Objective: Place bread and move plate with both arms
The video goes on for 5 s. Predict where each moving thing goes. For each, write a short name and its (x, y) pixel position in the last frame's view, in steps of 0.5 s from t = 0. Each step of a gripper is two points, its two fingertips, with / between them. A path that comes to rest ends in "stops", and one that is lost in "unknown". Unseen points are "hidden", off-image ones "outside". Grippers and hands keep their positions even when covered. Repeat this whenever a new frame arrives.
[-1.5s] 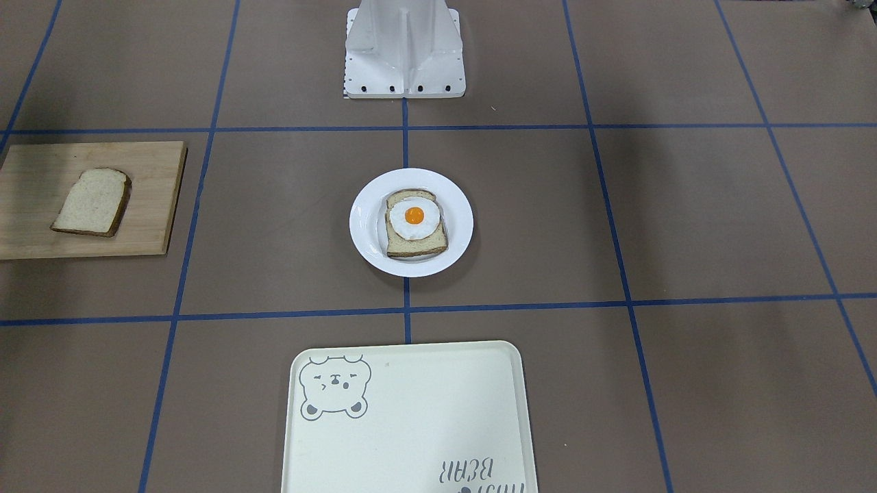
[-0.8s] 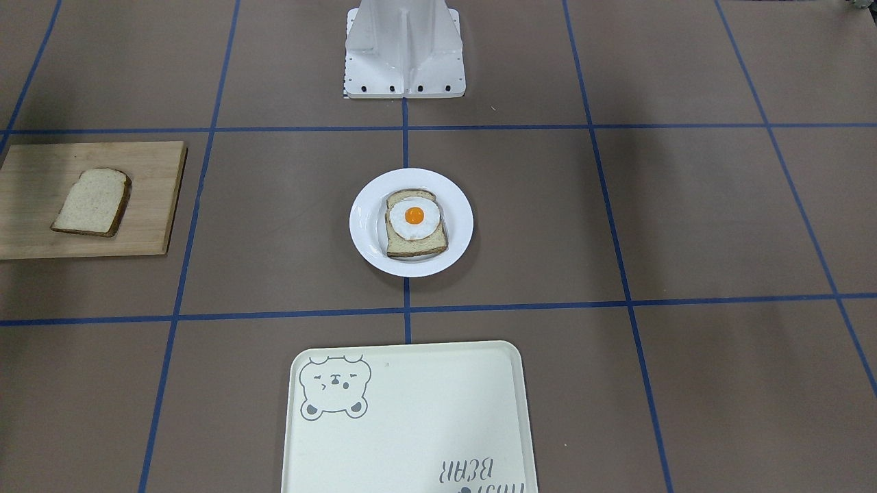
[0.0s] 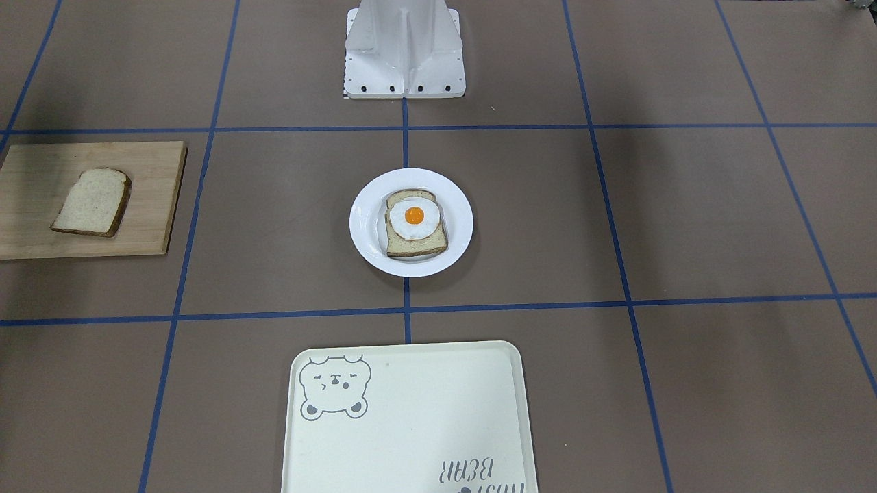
plain bread slice: (92, 201) (92, 201) (92, 201) (92, 201) (92, 201) (92, 201) (90, 201) (90, 201) (95, 200) (120, 211) (155, 227)
robot's right gripper: outside outside (51, 205)/(7, 211) (63, 207)/(22, 214) (70, 207)/(31, 214) (78, 207)/(42, 214) (79, 208)/(50, 214) (70, 212)/(65, 213) (72, 211)/(69, 211) (75, 207)/(74, 208) (126, 228)/(125, 229)

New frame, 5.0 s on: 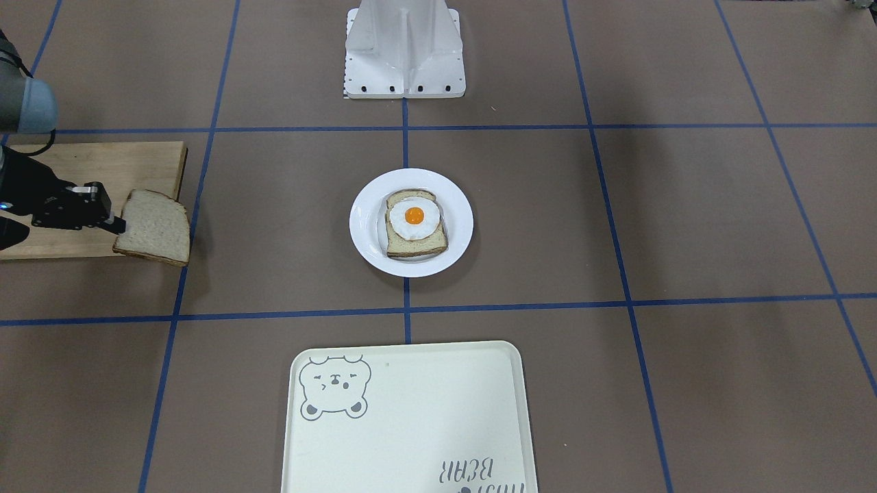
plain bread slice: (153, 227) (238, 220) (323, 212) (408, 204) (422, 208) (421, 209) (419, 210) stops
robot's left gripper: outside outside outside outside outside outside outside outside outside (841, 188)/(802, 182) (666, 204)/(631, 201)
robot's right gripper: (125, 228)/(123, 228) (245, 228)/(244, 228) (343, 210)/(342, 210) (388, 205)/(387, 205) (401, 208)/(400, 209) (399, 209)/(398, 209) (396, 211)/(395, 212) (395, 215)/(389, 216) (397, 215)/(363, 222) (312, 243)/(270, 247) (188, 269)/(145, 272)

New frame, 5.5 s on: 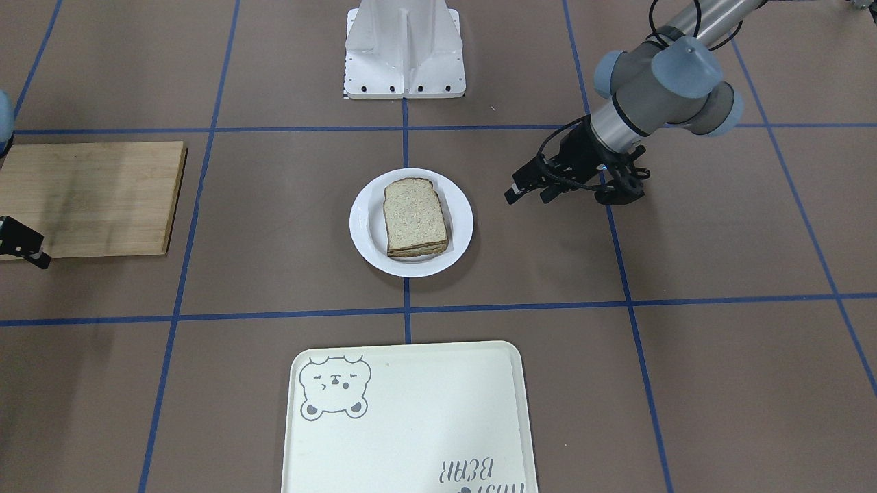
plain bread slice: (414, 215) (414, 215) (414, 215) (414, 215) (414, 215) (414, 215) (406, 219) (391, 227) (381, 260) (375, 317) (383, 368)
white round plate: (411, 222) (411, 222) (411, 222) (411, 222) (411, 222) (411, 222) (404, 227) (394, 235) (386, 266) (381, 319) (389, 367)
bread slice with egg topping: (415, 225) (415, 225) (415, 225) (415, 225) (415, 225) (415, 225) (408, 228) (397, 237) (389, 269) (384, 322) (392, 370)
fried egg: hidden hidden hidden hidden hidden hidden hidden (392, 233) (389, 261) (382, 315) (389, 363)
robot's left gripper: (543, 200)/(510, 199) (493, 205)/(466, 201) (474, 204)/(456, 201) (469, 204)/(456, 202) (456, 201)/(444, 198) (451, 202)/(440, 200) (444, 200)/(441, 199) (433, 200)/(432, 200) (413, 219)/(412, 219) (394, 262)/(393, 262) (410, 327)/(409, 328)
robot's right gripper: (48, 264)/outside outside outside outside outside outside outside outside outside stops

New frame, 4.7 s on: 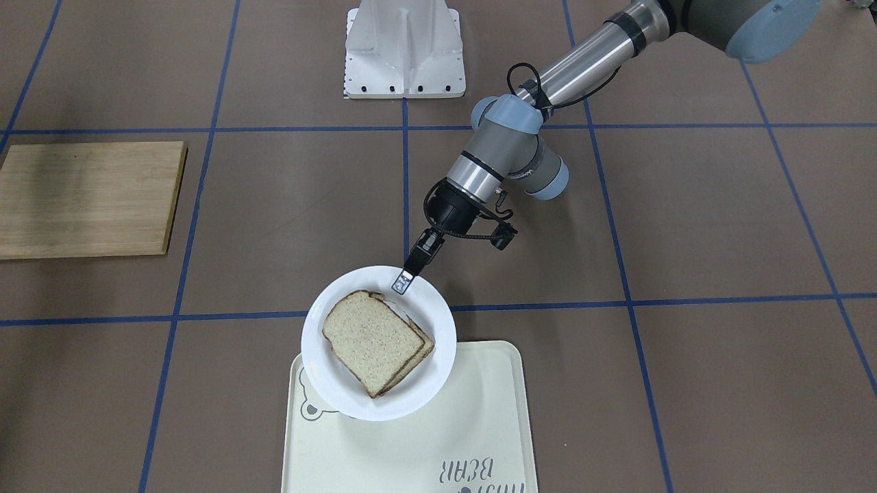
plain bread slice: (373, 341) (390, 388) (401, 419) stops
white round plate: (378, 342) (396, 386) (408, 415) stops
bread slice with egg topping: (382, 345) (400, 388) (411, 416) stops
fried egg: (380, 338) (397, 381) (408, 409) stops
robot's left gripper: (398, 289)/(397, 289) (415, 346)/(415, 347) (413, 358)/(413, 359) (413, 358)/(413, 359) (409, 353)/(407, 358) (412, 324)/(410, 334) (454, 287)/(452, 294) (539, 277)/(520, 275) (713, 309)/(677, 306) outside/(818, 310) outside/(856, 268)

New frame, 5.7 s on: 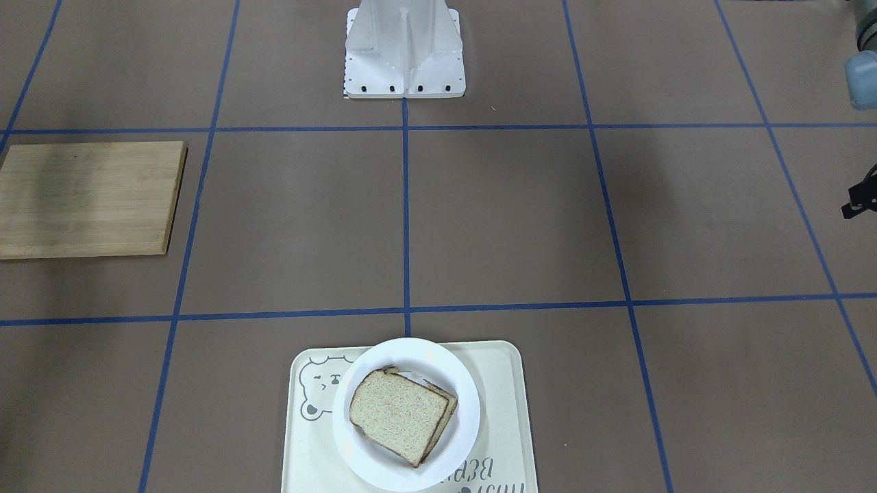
robot's left gripper: outside/(844, 214) outside/(839, 200) outside/(838, 190) outside/(835, 188) outside/(833, 189) (874, 199)/(826, 186) stops

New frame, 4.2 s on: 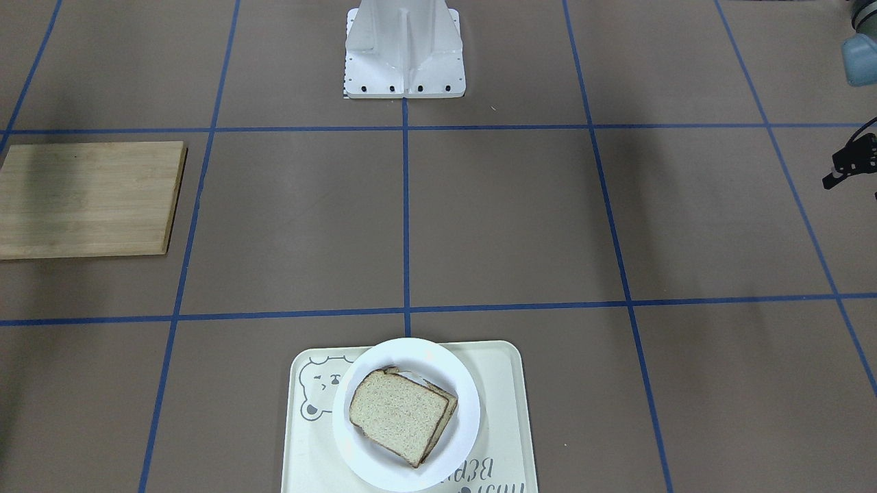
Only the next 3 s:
robot's left gripper: (873, 200)/(825, 186) (873, 200)/(825, 187) (873, 200)/(825, 187) (873, 200)/(825, 187) (873, 200)/(825, 186) outside/(844, 190) outside/(849, 192)

